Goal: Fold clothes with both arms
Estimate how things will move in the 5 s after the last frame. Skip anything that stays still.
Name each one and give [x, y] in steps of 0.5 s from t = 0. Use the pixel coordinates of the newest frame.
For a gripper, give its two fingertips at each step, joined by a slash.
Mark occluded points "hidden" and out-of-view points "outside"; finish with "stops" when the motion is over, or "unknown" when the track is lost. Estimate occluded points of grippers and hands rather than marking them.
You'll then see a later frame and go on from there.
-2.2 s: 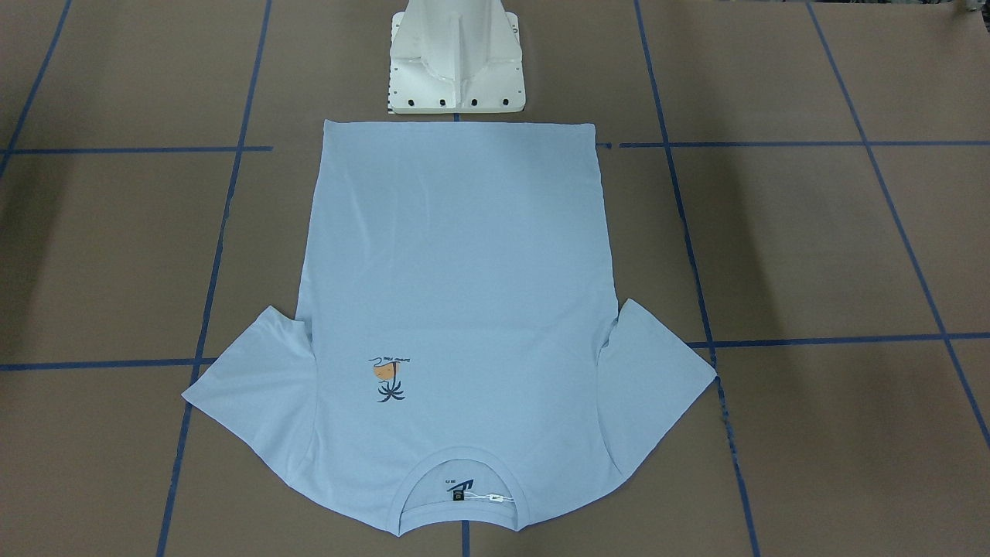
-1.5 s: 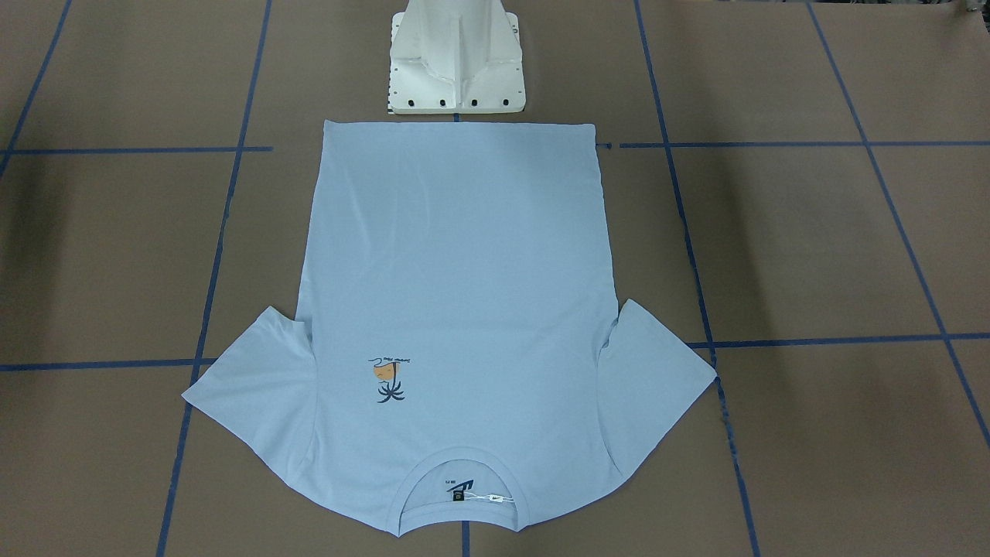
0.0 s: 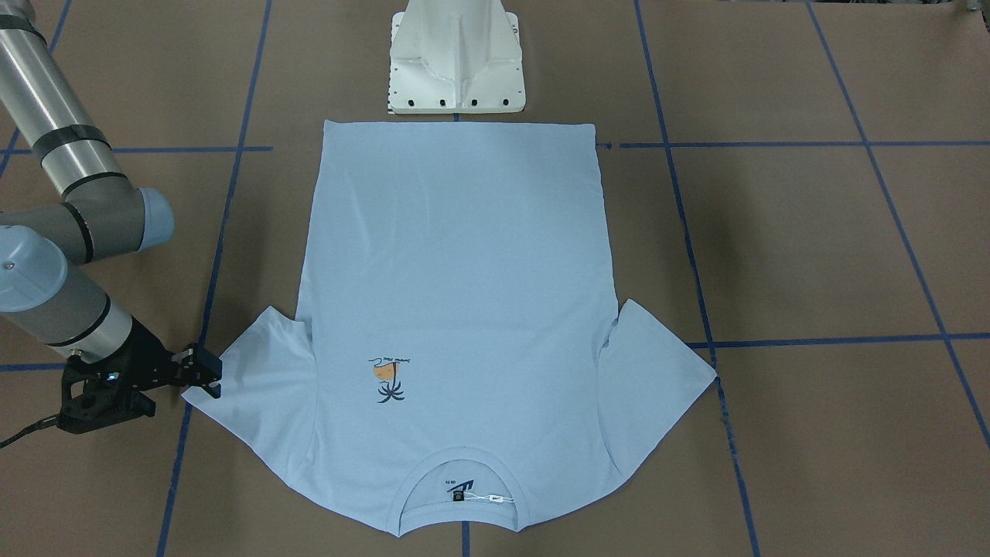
robot's left gripper: outside outside outside outside outside outside outside outside/[972, 330] [890, 360]/[831, 353] [774, 358]/[723, 363] [750, 374]/[699, 382]
robot's right gripper: [220, 393]/[160, 411] [225, 389]/[170, 405] [212, 397]/[195, 402] [214, 399]/[213, 399] [288, 380]/[287, 380] [380, 422]/[379, 422] [409, 439]/[389, 442] [423, 415]/[362, 423] [357, 368]/[289, 369] [284, 354]/[212, 357] [275, 354]/[203, 357]

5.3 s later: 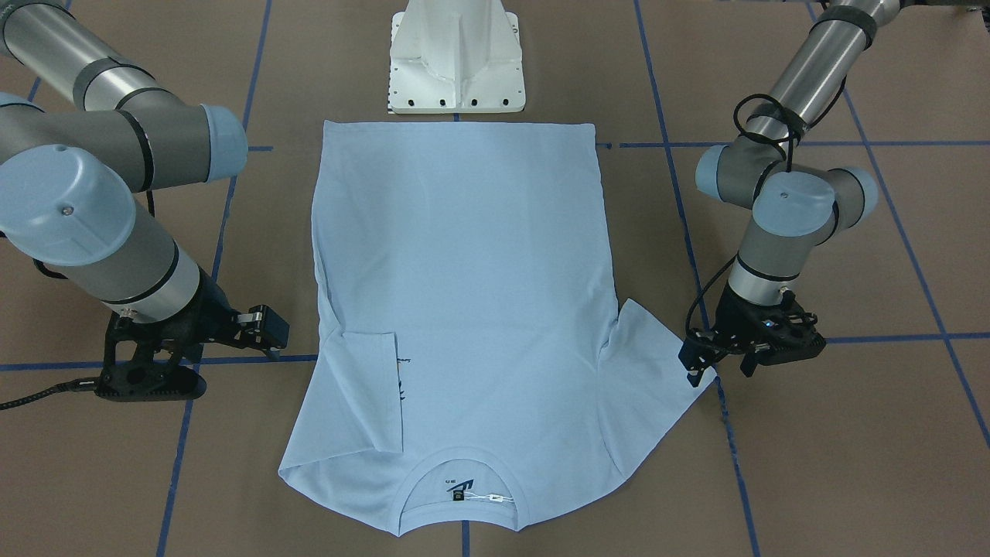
robot's left gripper: [738, 373]/[689, 381] [730, 374]/[688, 380] [726, 374]/[690, 380] [719, 376]/[693, 380] [700, 373]/[699, 373] [642, 371]/[641, 371] [526, 401]/[525, 401] [524, 391]/[493, 397] [558, 352]/[503, 357] [640, 277]/[585, 271] [690, 226]/[636, 218]
robot's right gripper: [275, 354]/[204, 357] [276, 355]/[204, 358] [275, 355]/[204, 358] [275, 355]/[204, 358] [274, 355]/[203, 358] [272, 354]/[200, 358] [268, 354]/[197, 358] [268, 353]/[198, 356] [275, 332]/[207, 335] [310, 244]/[251, 243] [351, 169]/[301, 168]

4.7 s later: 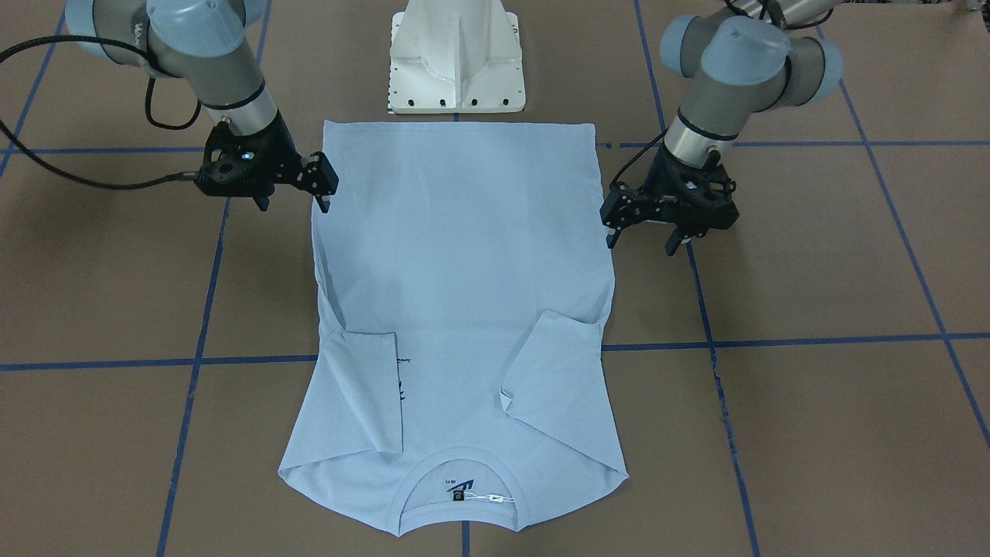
robot's left gripper: [662, 256]/[608, 249] [693, 223]/[639, 215] [687, 219]/[633, 210] [681, 219]/[627, 209] stops
robot's right gripper: [324, 214]/[268, 213] [361, 159]/[313, 157] [365, 148]/[319, 146] [352, 147]/[307, 143] [343, 147]/[311, 144] [329, 145]/[329, 145] [330, 143]/[330, 143] [345, 140]/[317, 138] [353, 136]/[307, 133] [353, 135]/[308, 132] [339, 137]/[325, 136]

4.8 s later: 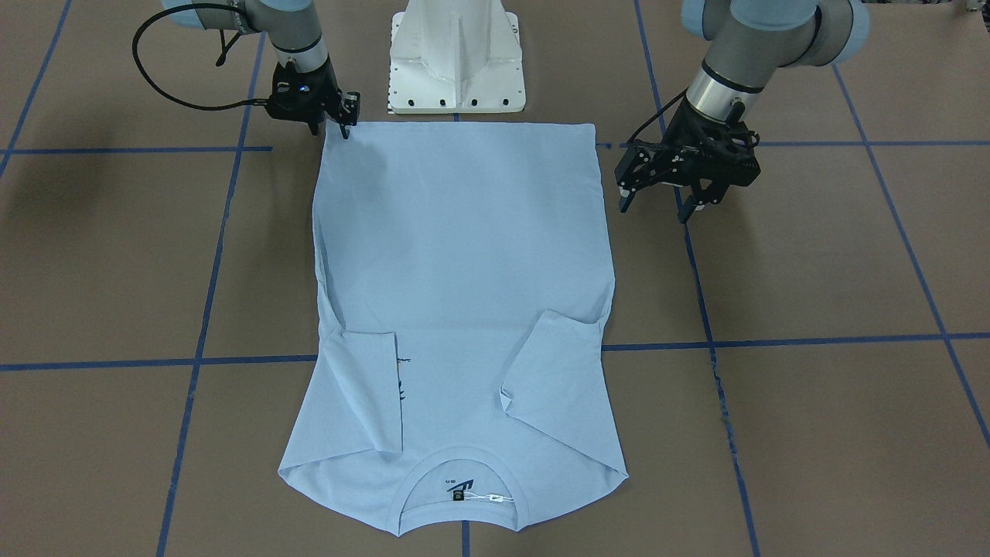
robot's left gripper: [678, 221]/[623, 210] [678, 222]/[623, 211] [676, 219]/[622, 209] [616, 173]/[570, 173] [588, 125]/[547, 133] [597, 124]/[556, 134] [599, 126]/[559, 136] [598, 127]/[561, 137] [589, 131]/[566, 137] stops
robot's right gripper: [347, 137]/[316, 134] [334, 136]/[332, 136] [340, 132]/[338, 132] [345, 133]/[343, 133] [348, 135]/[347, 135] [357, 134]/[356, 134] stops

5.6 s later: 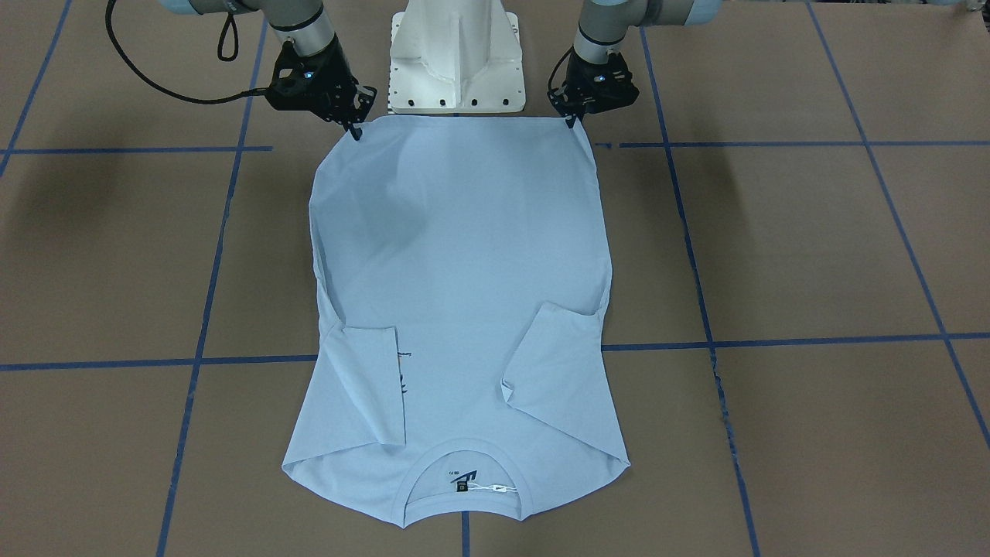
light blue T-shirt: [459, 325] [464, 296] [468, 267] [468, 237] [469, 231] [476, 258] [479, 280] [477, 298] [477, 304] [478, 308] [479, 312]
robot's left gripper: [569, 120]/[567, 120] [563, 101]/[562, 102] [565, 60]/[563, 60] [558, 16]/[557, 16] [564, 26]/[563, 25] [588, 70]/[587, 70] [598, 141]/[596, 141] [633, 208]/[632, 209] [631, 275]/[630, 275] [634, 319]/[633, 319] [649, 336]/[648, 336]
robot's right gripper: [357, 139]/[356, 139] [352, 133]/[351, 133] [332, 91]/[331, 91] [315, 38]/[313, 38] [310, 62]/[309, 62] [312, 146]/[310, 146] [308, 243]/[306, 243] [315, 326]/[313, 326] [331, 389]/[329, 389] [331, 403]/[329, 403] [335, 409]/[333, 409]

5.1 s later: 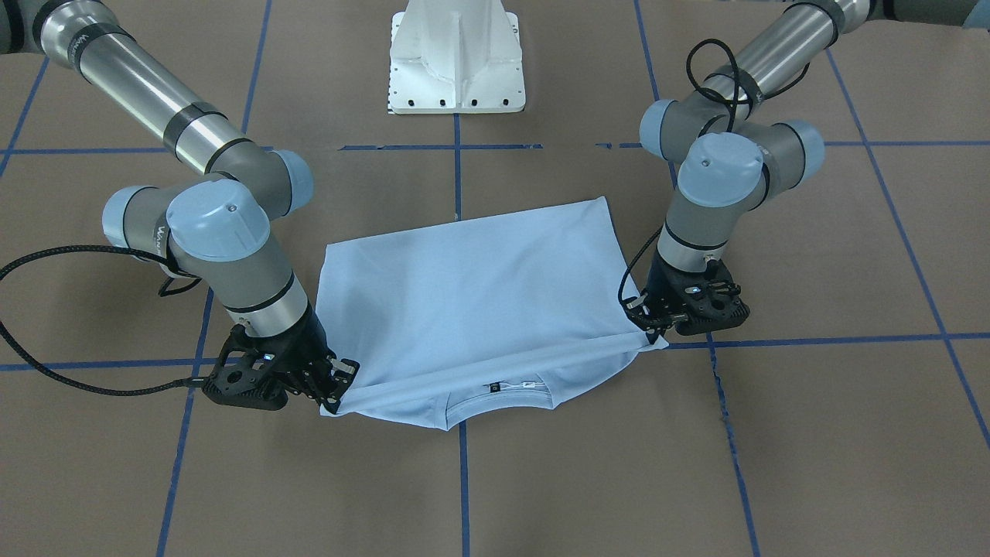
light blue T-shirt: [480, 313] [480, 313] [480, 314] [480, 315] [480, 315] [480, 316] [480, 316] [480, 316] [446, 287] [408, 255] [370, 222]
robot's left gripper: [652, 338]/[650, 338] [658, 344]/[656, 345] [649, 346]/[647, 346] [665, 341]/[628, 347] [671, 331]/[616, 340] [669, 324]/[614, 332] [668, 323]/[612, 329] stops
robot's right gripper: [335, 410]/[333, 410] [335, 415]/[334, 415] [345, 411]/[343, 411] [364, 406]/[331, 404] [366, 352]/[311, 354] [345, 273]/[296, 276] [355, 262]/[312, 265] [349, 264]/[327, 266] [328, 258]/[327, 258] [273, 208]/[273, 208] [277, 120]/[276, 120]

